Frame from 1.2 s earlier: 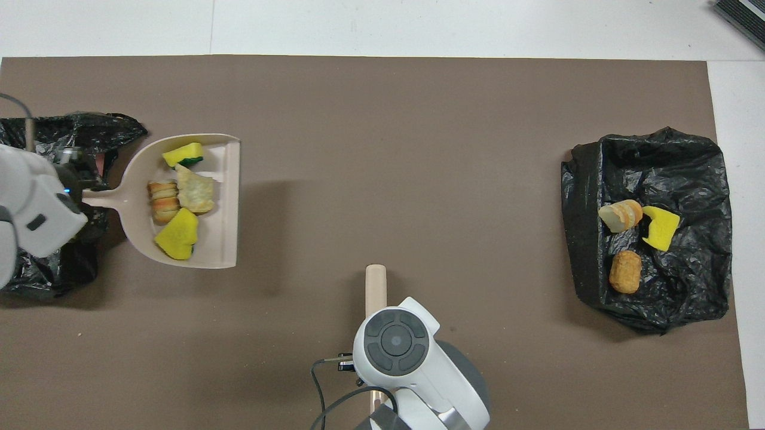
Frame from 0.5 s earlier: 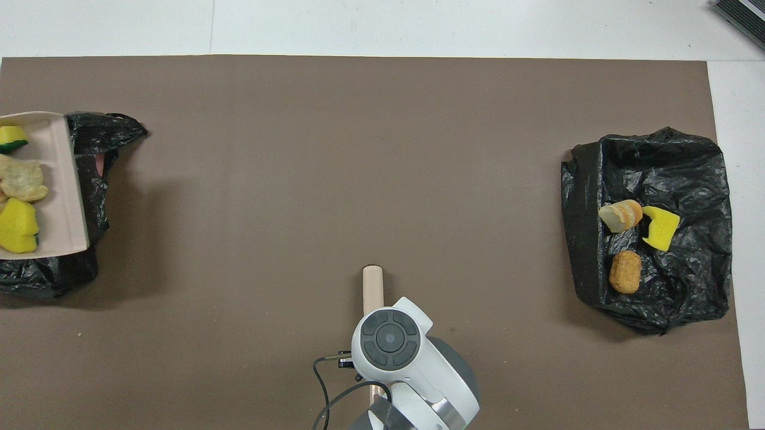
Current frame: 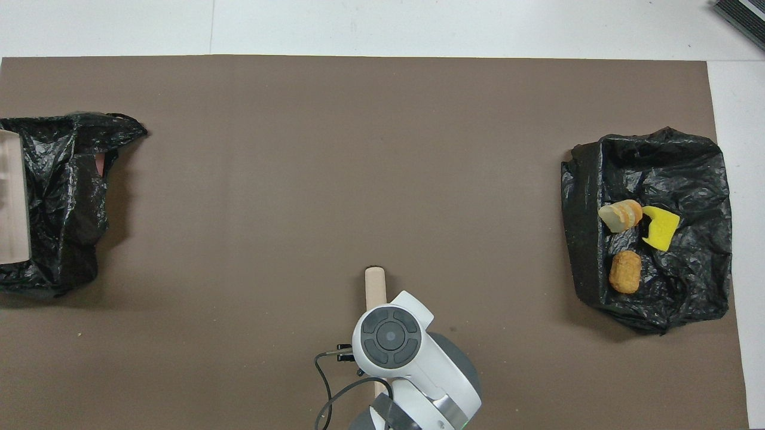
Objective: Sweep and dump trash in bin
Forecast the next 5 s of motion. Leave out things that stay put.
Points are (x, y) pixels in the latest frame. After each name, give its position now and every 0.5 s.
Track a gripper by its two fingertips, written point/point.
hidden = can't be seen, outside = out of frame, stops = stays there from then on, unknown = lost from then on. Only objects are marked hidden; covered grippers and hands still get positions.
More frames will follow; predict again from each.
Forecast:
beige dustpan: (2, 198) hidden hidden hidden (59, 189) (149, 175) (287, 160) (333, 154) (347, 153) (372, 161) (372, 165)
robot's left gripper: outside outside outside outside outside (151, 219)/(136, 207) (279, 210)/(263, 205) (336, 195)/(320, 195) (363, 191)/(348, 192) (379, 205)/(365, 206) (390, 204)/(352, 206)
robot's right gripper: (397, 347)/(356, 350) (485, 232)/(439, 231) (615, 193)/(561, 198) (730, 210)/(668, 216) (741, 218)/(678, 226) (760, 217)/(695, 225) outside/(711, 230) outside/(705, 232) stops

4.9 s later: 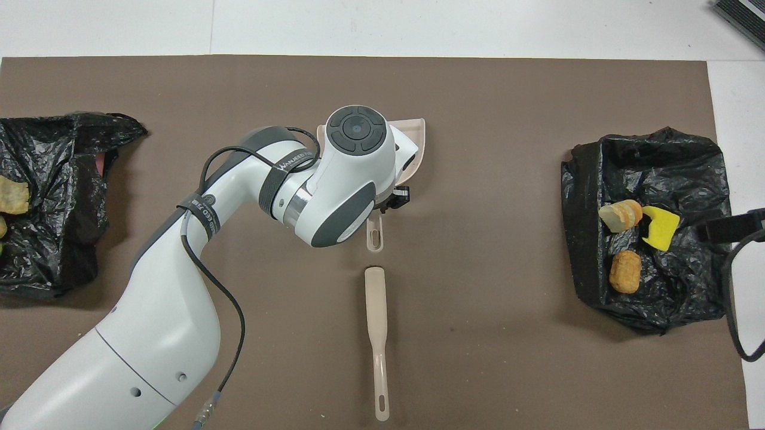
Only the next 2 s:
robot's left gripper: (387, 206)/(359, 208) (351, 192)/(302, 193) (223, 203)/(160, 202) (97, 234)/(21, 226) (64, 218)/outside

